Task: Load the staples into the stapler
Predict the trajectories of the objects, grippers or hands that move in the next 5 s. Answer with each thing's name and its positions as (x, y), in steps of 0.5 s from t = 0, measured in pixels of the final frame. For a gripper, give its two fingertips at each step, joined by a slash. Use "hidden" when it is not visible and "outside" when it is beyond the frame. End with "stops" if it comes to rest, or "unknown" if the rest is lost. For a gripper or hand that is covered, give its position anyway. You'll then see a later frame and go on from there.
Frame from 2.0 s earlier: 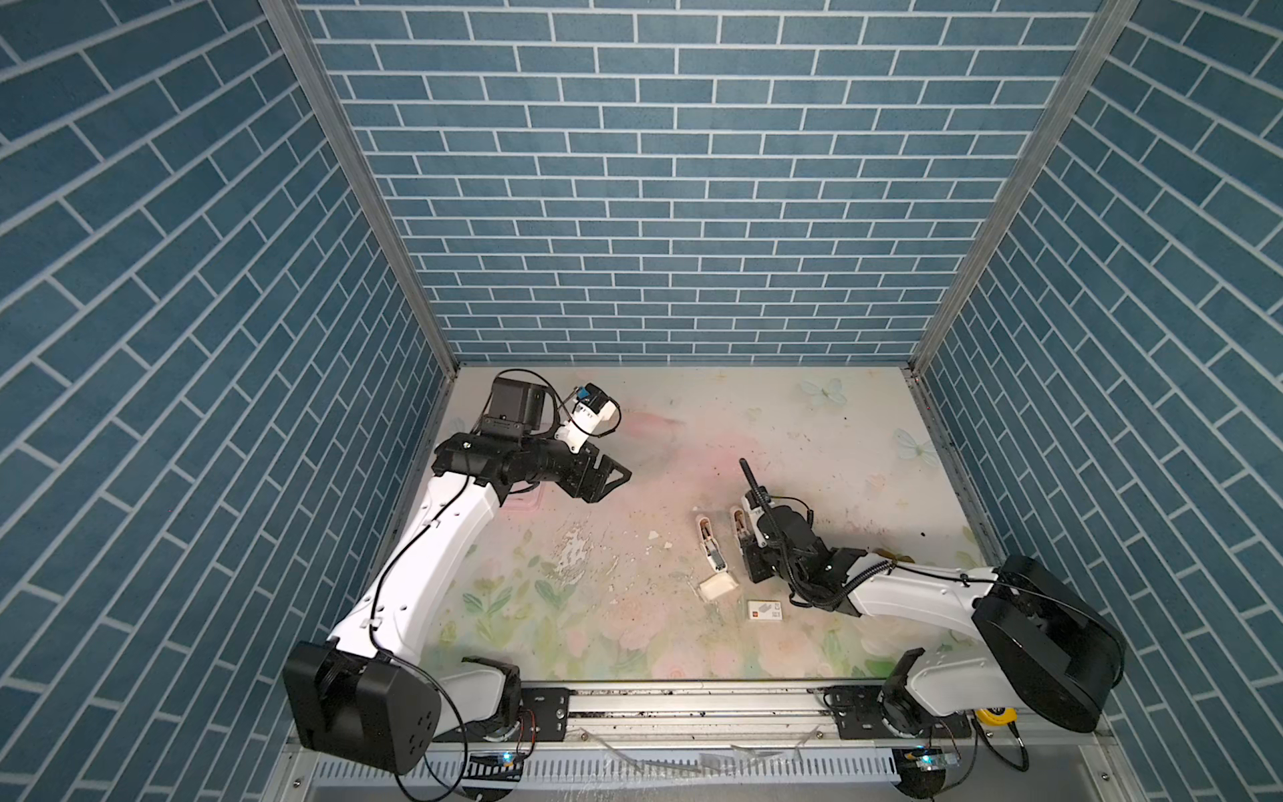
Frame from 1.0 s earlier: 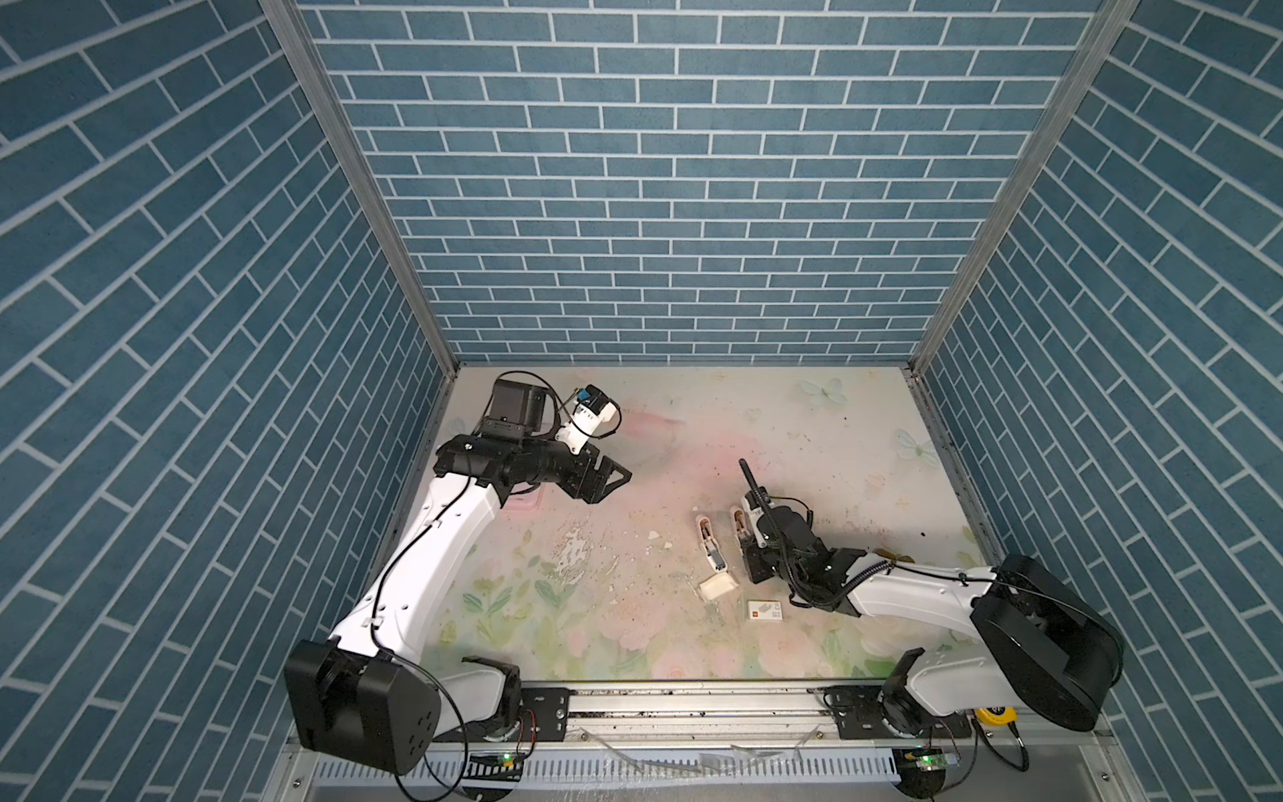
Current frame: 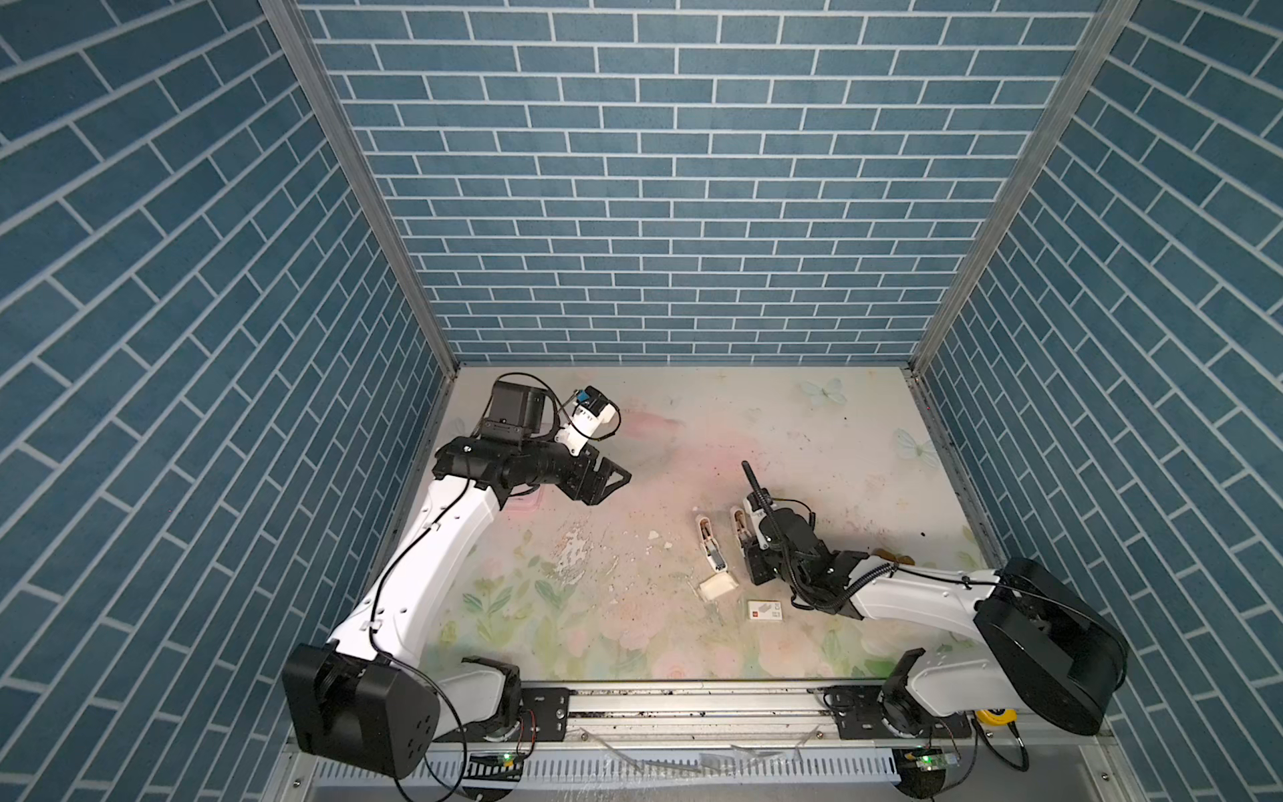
robot's left gripper: (599, 454)/(628, 477) (598, 454)/(628, 477) (598, 455)/(628, 478) (598, 456)/(628, 480) (597, 456)/(627, 480) (597, 457)/(627, 480) (597, 456)/(627, 480) (596, 455)/(626, 479) (591, 450)/(622, 478) (577, 449)/(610, 477) (573, 453)/(605, 480)
robot's right gripper: (744, 544)/(752, 541) (745, 537)/(755, 533) (745, 530)/(755, 527) (746, 533)/(757, 529) (746, 535)/(756, 532) (748, 539)/(758, 536) (750, 536)/(760, 532) (735, 541)/(745, 536) (713, 561)/(724, 555) stops

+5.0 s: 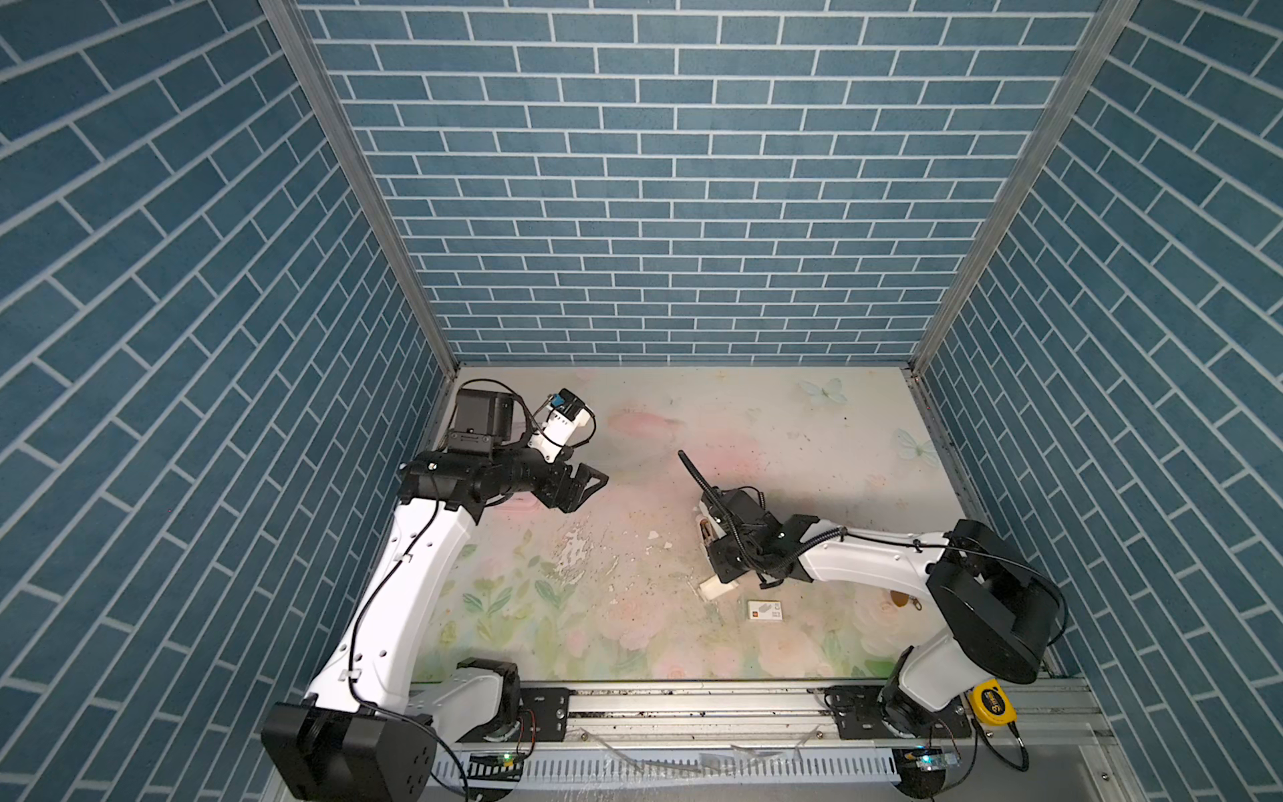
small pink stapler: (710, 539) (708, 535) (686, 532) (658, 540) (649, 541) stops
robot's left gripper: (573, 453)/(605, 480) (569, 454)/(602, 479) (545, 448)/(580, 468) (532, 456)/(567, 473) (532, 462)/(566, 480) (534, 462)/(568, 485) (550, 469)/(571, 492) (562, 478)/(578, 500) (562, 485)/(579, 508) (561, 491)/(579, 514) (561, 494)/(579, 519)
robot's right gripper: (711, 557)/(721, 552) (712, 556)/(717, 553) (691, 550)/(696, 546) (658, 553)/(662, 548) (651, 562)/(659, 550) (653, 553)/(662, 540) (672, 539)/(677, 536) (676, 566)/(679, 565) stops

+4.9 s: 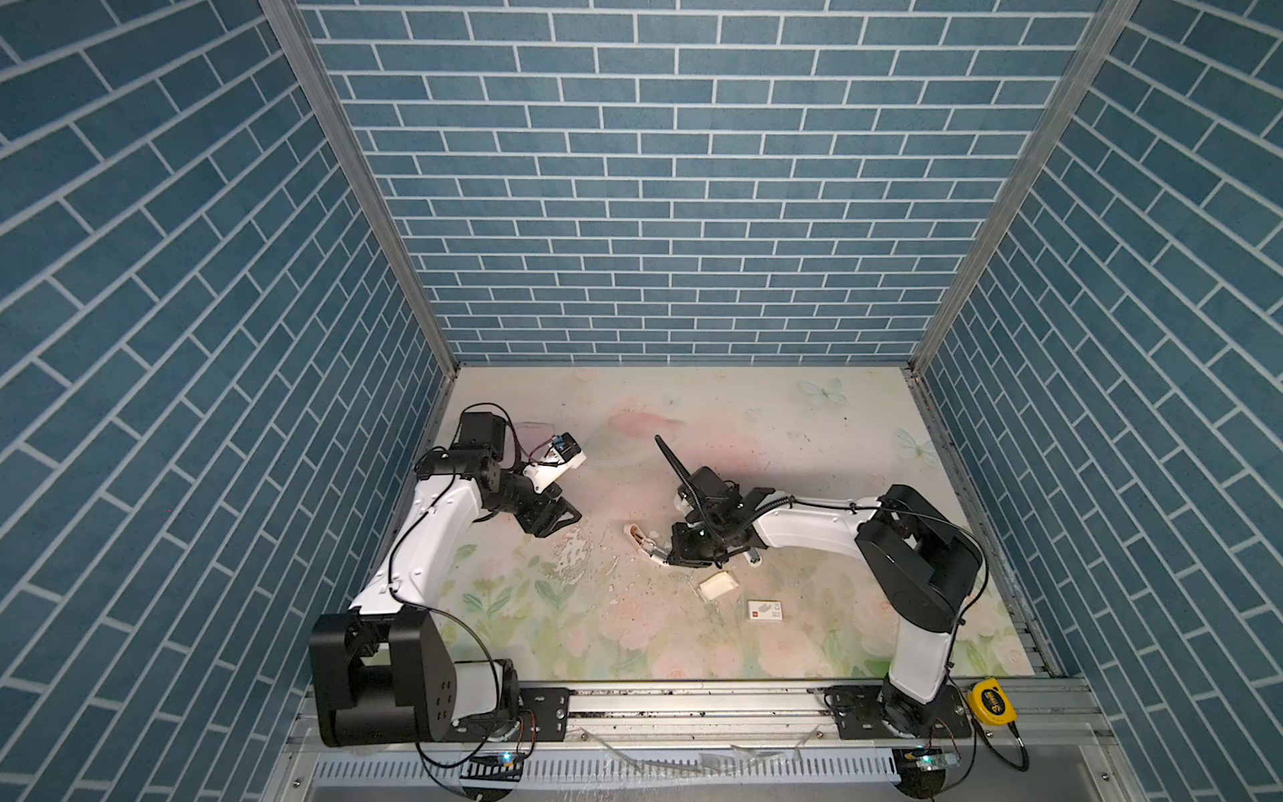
robot's left gripper: (561, 493)/(579, 518) (561, 496)/(579, 522) (583, 517)/(591, 546) (605, 527)/(606, 554) (619, 525)/(619, 546) (624, 531)/(623, 549) (627, 539)/(626, 554) stops

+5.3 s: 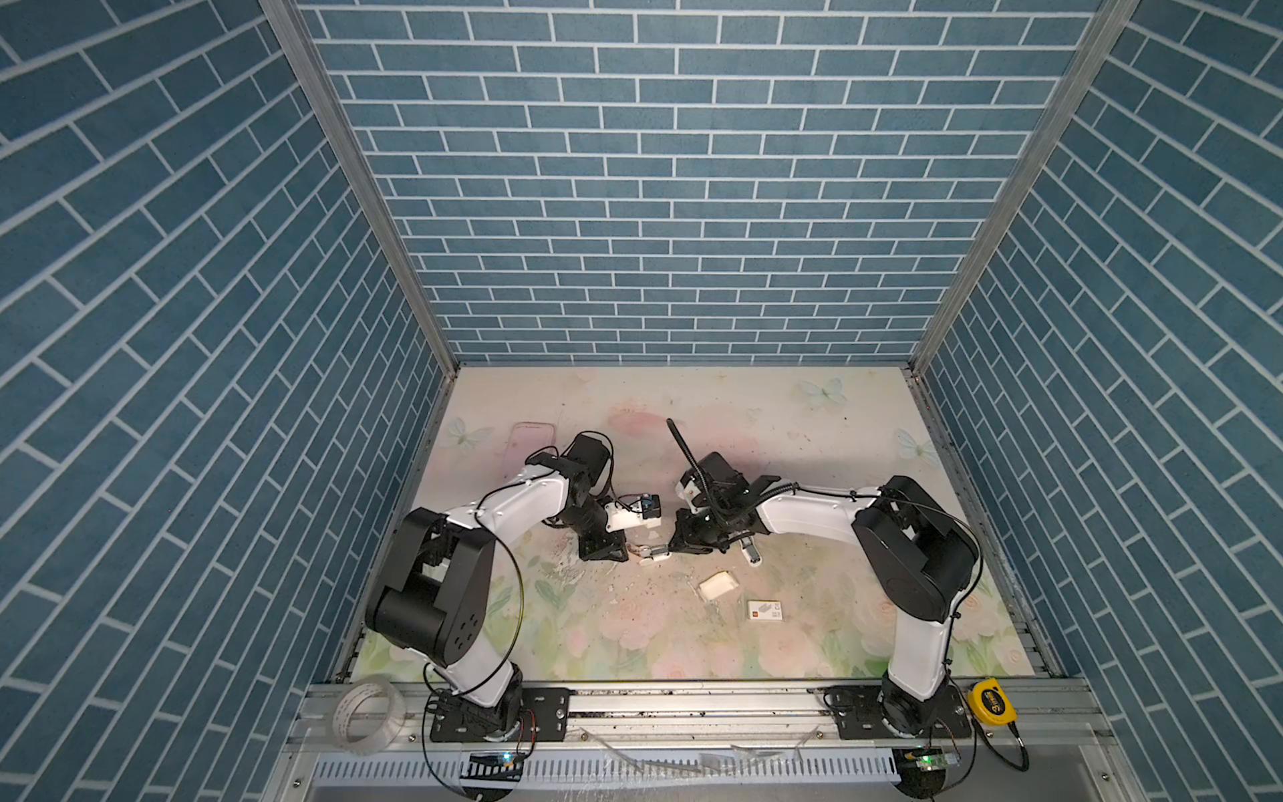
robot's left gripper: (624, 546)/(625, 560) (624, 544)/(626, 558) (625, 543)/(626, 555) (626, 542)/(628, 553) (627, 543)/(628, 553) (633, 541)/(635, 552) (643, 539)/(645, 549) (648, 538)/(650, 548) stops

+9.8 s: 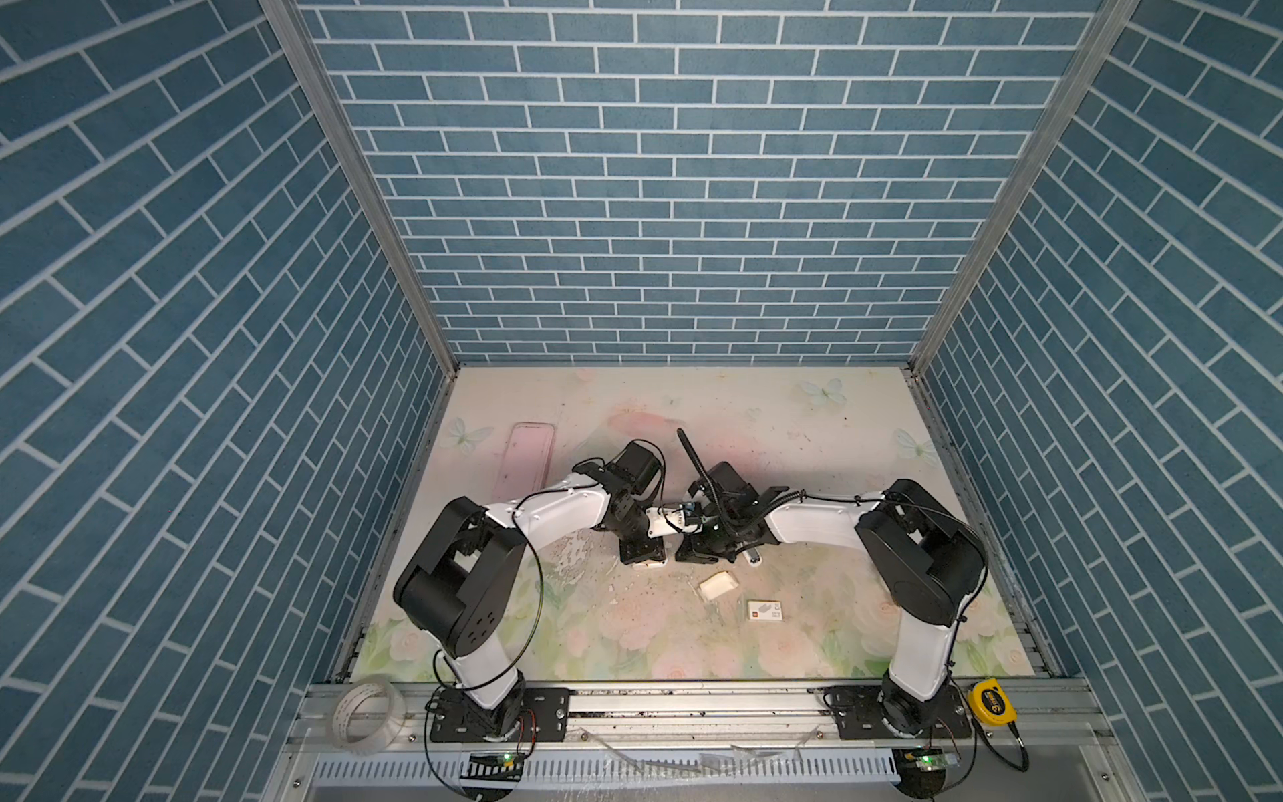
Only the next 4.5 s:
robot's right gripper: (676, 558)/(677, 558) (696, 556)/(697, 556) (711, 535)/(712, 535) (757, 533)/(757, 533) (774, 552)/(774, 552) (779, 562)/(780, 562) stops

